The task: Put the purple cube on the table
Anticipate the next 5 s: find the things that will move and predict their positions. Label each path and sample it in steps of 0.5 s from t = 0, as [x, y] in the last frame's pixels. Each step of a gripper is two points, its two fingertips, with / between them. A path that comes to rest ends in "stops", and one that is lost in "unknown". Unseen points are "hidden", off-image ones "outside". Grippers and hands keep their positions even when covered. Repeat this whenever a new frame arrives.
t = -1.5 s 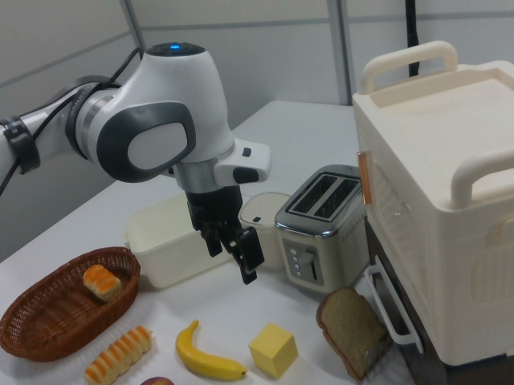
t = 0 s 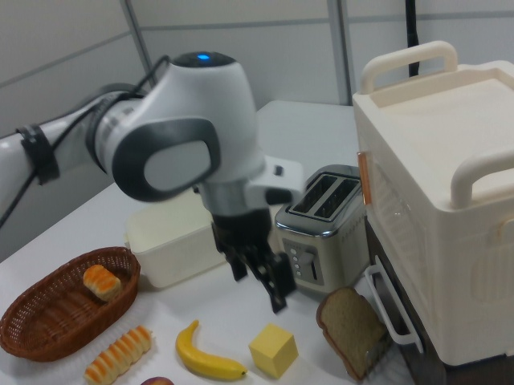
purple cube: hidden hidden hidden hidden hidden hidden [300, 364] [288, 355] [276, 346] [271, 342] [271, 342]
yellow cube: [273, 351] [273, 351] hidden hidden hidden hidden [271, 349] [253, 335] [235, 321] [227, 315] [227, 315]
gripper: [279, 309]/[244, 280] outside outside outside outside outside [301, 378]/[281, 364] [255, 343]/[240, 333] [263, 348]/[247, 338] [279, 342]/[251, 323] [254, 277]/[227, 258]

